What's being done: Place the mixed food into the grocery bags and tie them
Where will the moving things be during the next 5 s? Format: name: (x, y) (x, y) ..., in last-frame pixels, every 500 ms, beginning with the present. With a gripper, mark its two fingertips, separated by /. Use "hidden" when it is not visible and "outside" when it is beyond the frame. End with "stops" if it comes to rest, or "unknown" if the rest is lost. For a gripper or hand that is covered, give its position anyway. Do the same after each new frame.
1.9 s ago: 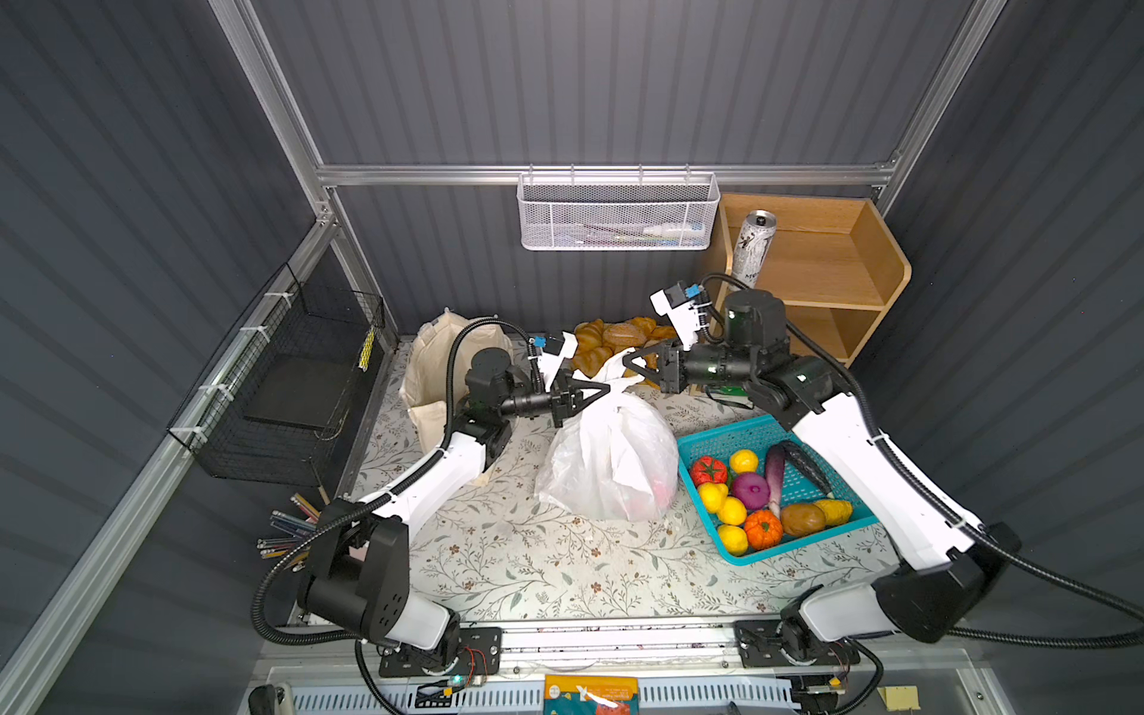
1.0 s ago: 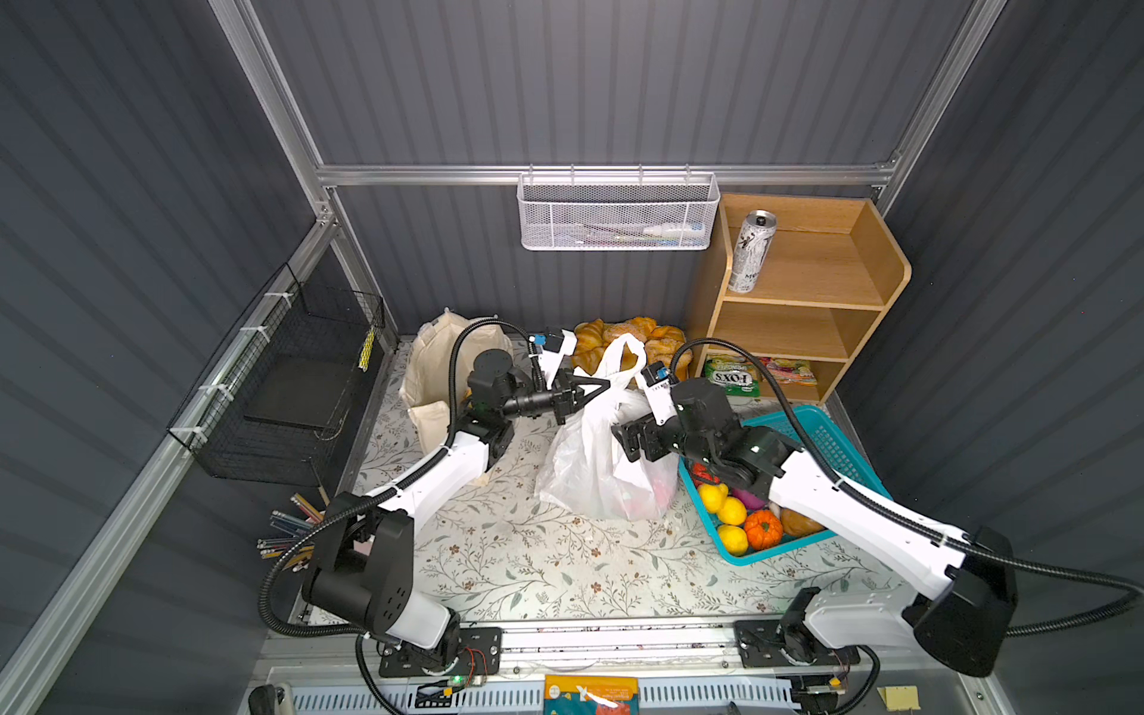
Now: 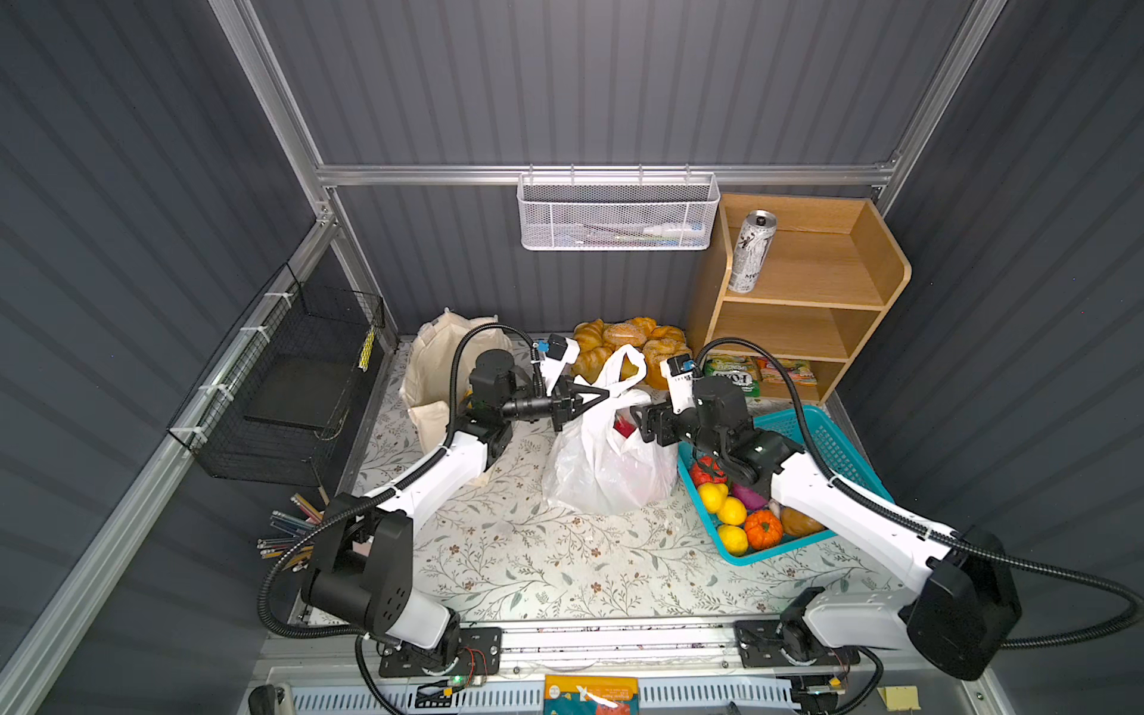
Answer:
robot's right gripper: (633, 406)/(666, 396) (612, 393)/(645, 381) (629, 392)/(629, 392) (643, 412)/(652, 410) (632, 410)/(666, 402) (628, 393)/(633, 391) (635, 395)/(648, 391) (656, 338)/(686, 327) (623, 362)/(646, 355) (627, 359)/(627, 359) (635, 423)/(636, 423)

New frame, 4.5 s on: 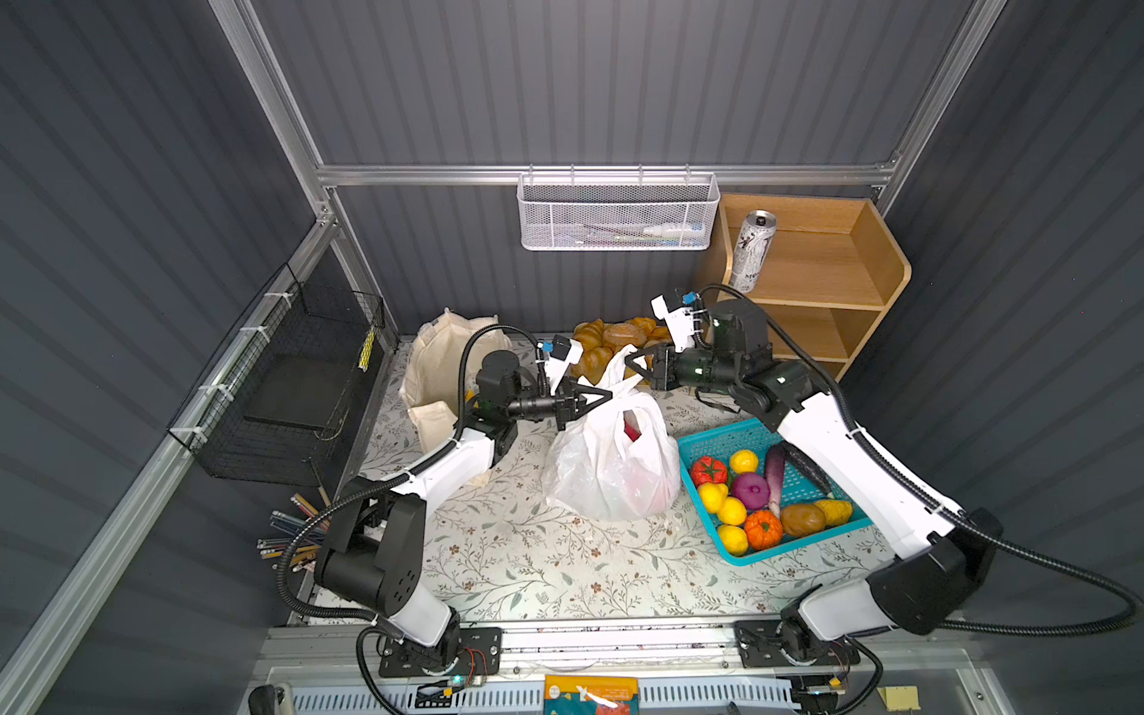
robot's left gripper: (609, 394)/(609, 394) (618, 401)/(618, 401) (608, 392)/(608, 392) (607, 395)/(607, 395) (606, 394)/(606, 394) (600, 392)/(600, 392) (606, 401)/(606, 401) (606, 403)/(608, 407) (608, 405)/(610, 412) (618, 410)/(621, 415) (622, 409)/(622, 409)
robot's right gripper: (627, 359)/(627, 359) (635, 423)/(636, 423) (633, 416)/(653, 411) (629, 359)/(663, 345) (627, 371)/(640, 364) (632, 379)/(632, 379) (621, 438)/(621, 438) (618, 424)/(618, 424) (615, 426)/(615, 426) (612, 431)/(612, 431) (614, 439)/(619, 439)

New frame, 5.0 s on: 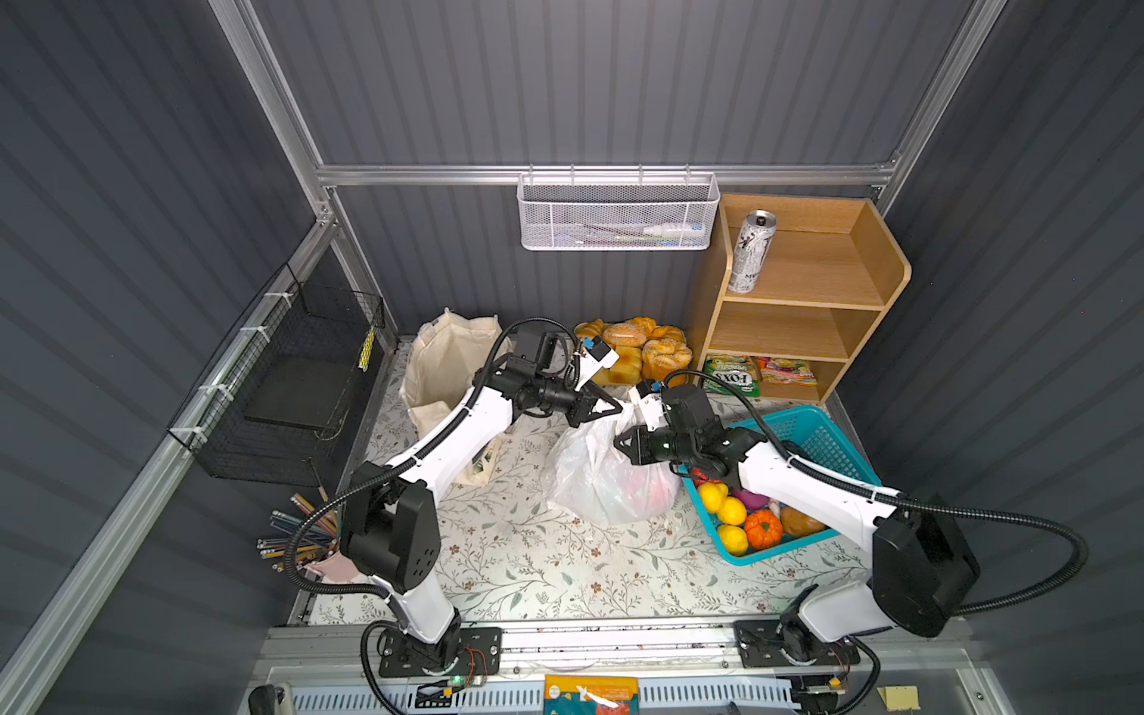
robot's right gripper: (615, 439)/(617, 439) (629, 426)/(646, 425) (620, 428)/(626, 428) (636, 417)/(652, 424) (614, 409)/(626, 427) (605, 384)/(615, 402) (596, 379)/(606, 397) (628, 398)/(636, 416) (606, 412)/(617, 430) (619, 398)/(629, 417) (619, 399)/(630, 419)

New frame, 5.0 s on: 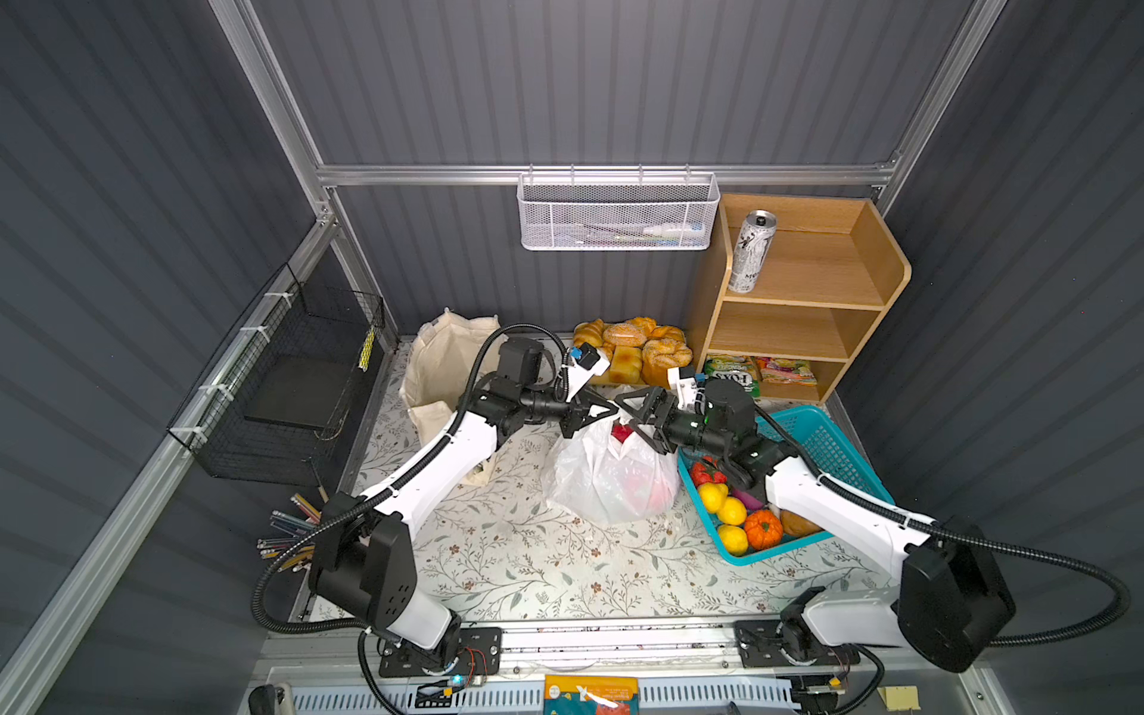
robot's left gripper: (618, 410)/(618, 410) (618, 412)/(618, 412) (619, 412)/(619, 412) (619, 418)/(619, 418) (611, 425)/(615, 436) (598, 403)/(607, 415) (626, 447)/(631, 453) (610, 429)/(617, 437) (601, 401)/(609, 408) (616, 406)/(621, 413) (618, 411)/(623, 417)
robot's right gripper: (619, 399)/(630, 419) (612, 392)/(624, 412) (611, 393)/(621, 411) (602, 387)/(606, 395) (611, 396)/(611, 396) (624, 396)/(624, 396) (622, 398)/(622, 399) (625, 403)/(625, 403) stops

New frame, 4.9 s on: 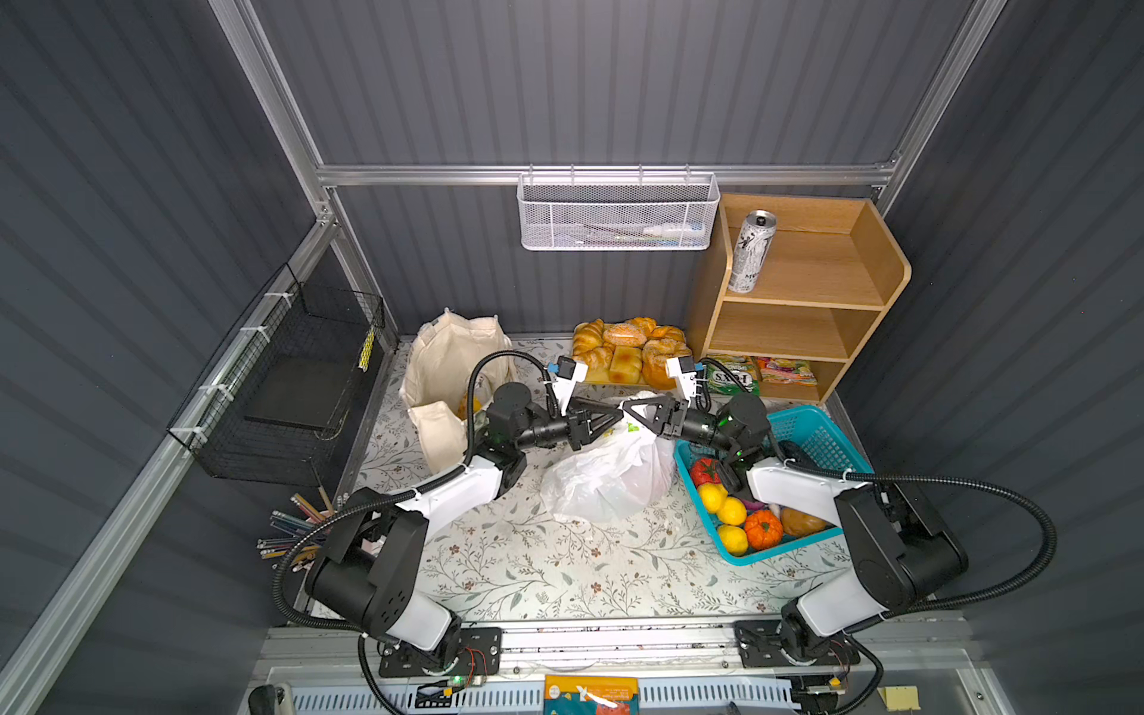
robot's left gripper: (619, 410)/(623, 414) (616, 406)/(622, 413) (620, 406)/(625, 411) (624, 410)/(624, 410) (619, 404)/(619, 404) (617, 403)/(617, 403) (617, 403)/(617, 403) (596, 385)/(596, 385) (589, 383)/(593, 385) (605, 405)/(608, 407) (611, 412)/(613, 413)
robot's right gripper: (626, 409)/(626, 409) (627, 409)/(626, 409) (628, 410)/(628, 410) (629, 409)/(628, 409) (645, 421)/(643, 422) (642, 458)/(641, 459) (625, 450)/(625, 450) (663, 446)/(663, 446) (681, 449)/(681, 449) (686, 426)/(691, 428) (645, 424)/(656, 429)

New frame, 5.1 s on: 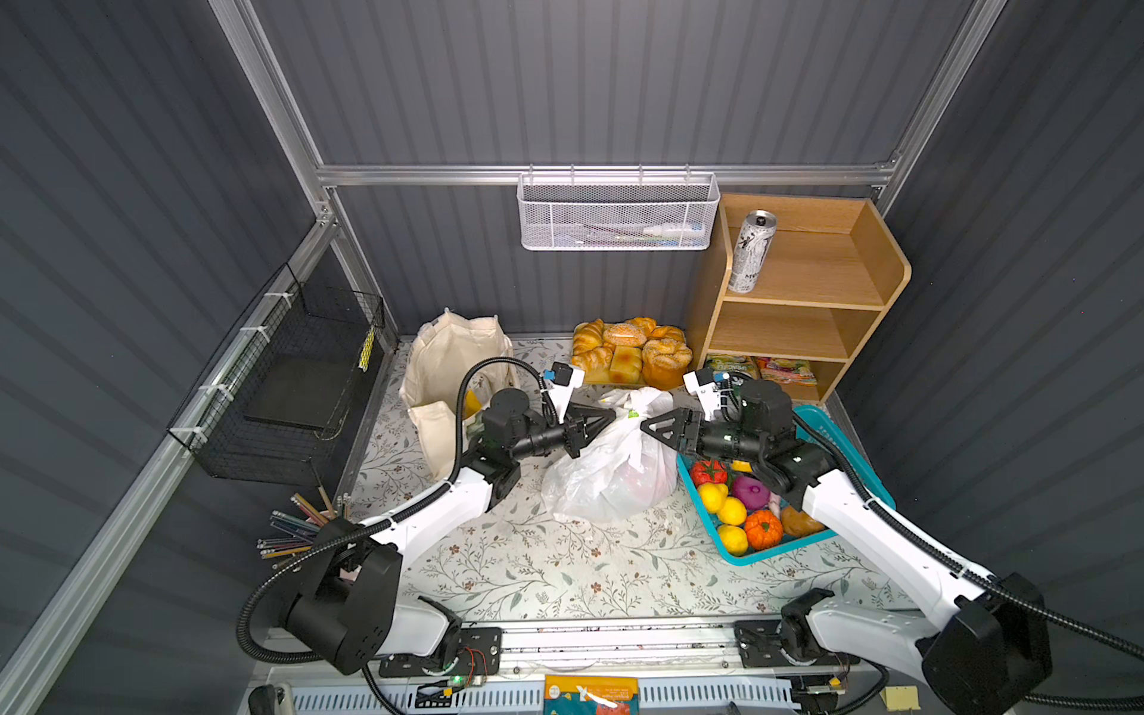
robot's left gripper: (614, 414)/(616, 416) (638, 443)/(638, 444) (647, 454)/(648, 457) (605, 409)/(613, 416) (620, 408)/(628, 414) (630, 409)/(633, 411) (631, 408)/(631, 408) (628, 413)/(628, 413) (628, 414)/(628, 414) (622, 410)/(622, 410) (583, 386)/(583, 386)
robot's right gripper: (643, 426)/(654, 431) (627, 415)/(636, 424) (624, 409)/(624, 409) (631, 414)/(631, 414) (629, 415)/(629, 415) (631, 417)/(631, 417) (642, 424)/(643, 427) (651, 468)/(656, 468) (631, 464)/(639, 465) (626, 456)/(626, 456) (684, 434)/(684, 434)

